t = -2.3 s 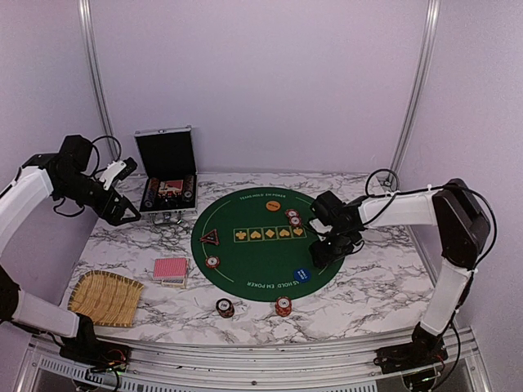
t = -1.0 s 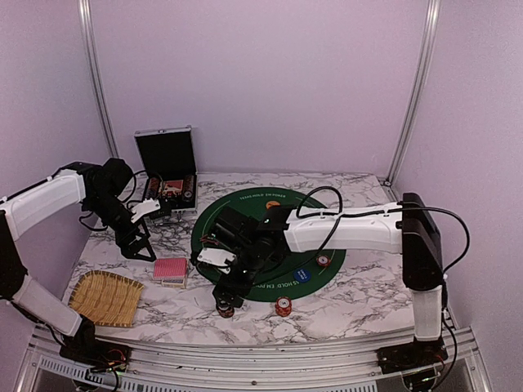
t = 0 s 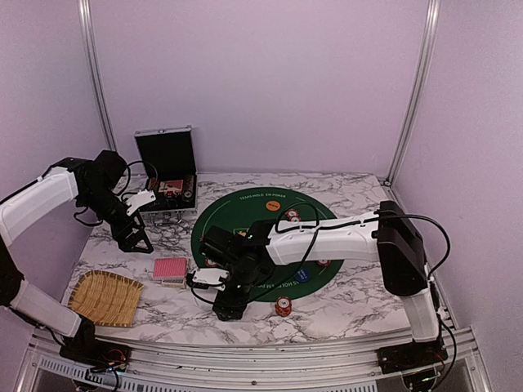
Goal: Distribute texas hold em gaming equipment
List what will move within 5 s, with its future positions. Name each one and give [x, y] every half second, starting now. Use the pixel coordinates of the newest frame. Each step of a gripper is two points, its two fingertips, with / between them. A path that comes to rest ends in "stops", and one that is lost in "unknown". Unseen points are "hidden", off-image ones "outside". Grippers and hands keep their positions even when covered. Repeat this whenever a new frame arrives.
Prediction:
robot's right gripper: [222, 320]/[229, 297] [223, 315]/[228, 300] [224, 310]/[228, 298] [225, 286]/[231, 275] [221, 250]/[229, 241] [226, 249]/[234, 240] [225, 250]/[233, 243] [225, 252]/[233, 246] [224, 254]/[236, 244] [230, 251]/[245, 235] [223, 308]/[233, 283]

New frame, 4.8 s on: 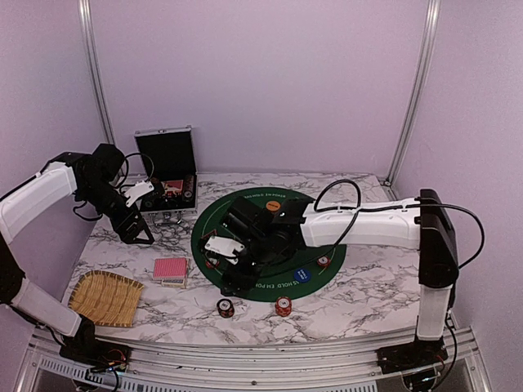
black poker chips: [225, 308] hidden hidden hidden hidden hidden hidden hidden hidden [305, 207] [305, 207]
single black poker chip: [226, 309] hidden hidden hidden hidden hidden [216, 297] stops
robot's right gripper: [224, 292]/[237, 268] [222, 313]/[230, 289] [221, 318]/[227, 295] [223, 316]/[227, 301] [223, 314]/[226, 303] [222, 309]/[226, 297] [237, 264]/[243, 255] [269, 222]/[278, 216] [299, 209]/[308, 205] [299, 206]/[313, 202] [291, 200]/[309, 194]

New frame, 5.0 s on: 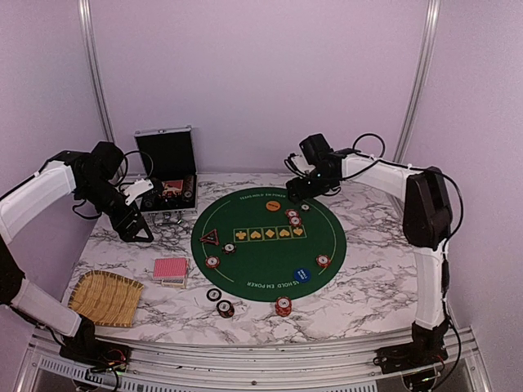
robot's right gripper: [287, 199]/[306, 193] [222, 285]/[236, 258] [222, 316]/[230, 290] [222, 318]/[227, 294] [223, 318]/[227, 301] [224, 315]/[226, 303] [225, 306]/[229, 294] [271, 288]/[277, 279] [287, 282]/[295, 275] [285, 283]/[294, 276] [281, 285]/[293, 275]

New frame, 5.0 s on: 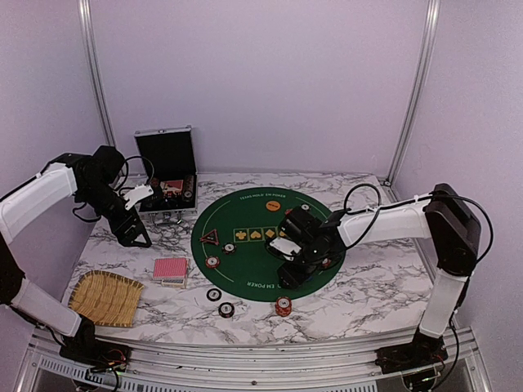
robot's left gripper: [139, 224]/[150, 245] [141, 232]/[150, 254] [149, 253]/[151, 278] [157, 251]/[152, 278] [161, 251]/[154, 277] [163, 251]/[156, 278] [164, 255]/[157, 282] stops
robot's right gripper: [282, 285]/[293, 275] [280, 286]/[295, 272] [264, 254]/[289, 238] [263, 248]/[289, 235] [265, 244]/[292, 232] [265, 245]/[291, 232] [265, 245]/[292, 233] [266, 247]/[292, 235] stops

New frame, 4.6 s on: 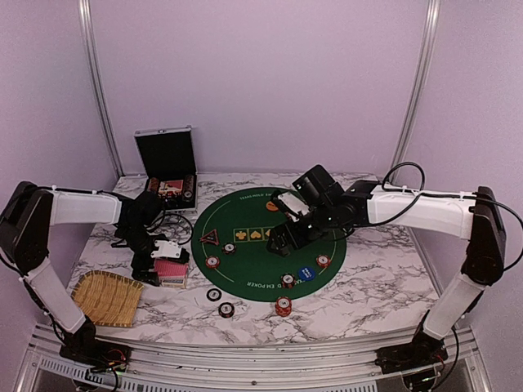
red-backed card deck: [170, 269] [170, 269] [171, 269] [171, 268] [171, 266] [171, 263] [174, 251] [182, 241] [193, 235] [201, 235] [207, 233]
robot's left gripper: [164, 258]/[158, 285] [165, 258]/[159, 285] [163, 263]/[160, 282] [164, 263]/[160, 281] [165, 260]/[162, 279] [164, 259]/[162, 278] [167, 244]/[165, 264] [176, 233]/[174, 252] [186, 231]/[183, 250] [194, 230]/[192, 250] [198, 227]/[196, 246]
robot's right gripper: [268, 248]/[295, 236] [269, 251]/[295, 238] [268, 251]/[294, 239] [265, 250]/[291, 239] [260, 254]/[284, 245] [251, 251]/[275, 243] [242, 246]/[264, 241] [226, 232]/[241, 237] [217, 227]/[227, 238] [214, 224]/[222, 237] [213, 227]/[219, 238]

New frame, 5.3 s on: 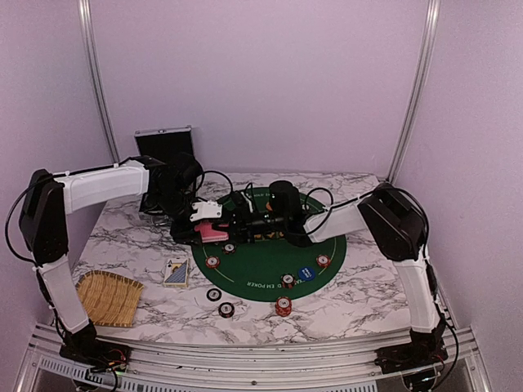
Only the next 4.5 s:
robot's left gripper: [203, 228]/[201, 247] [208, 220]/[206, 249] [215, 221]/[213, 249] [211, 231]/[210, 251] [212, 228]/[212, 248] [212, 222]/[213, 251] [212, 228]/[213, 252] [212, 228]/[212, 248] [210, 225]/[212, 245] [207, 226]/[209, 245]

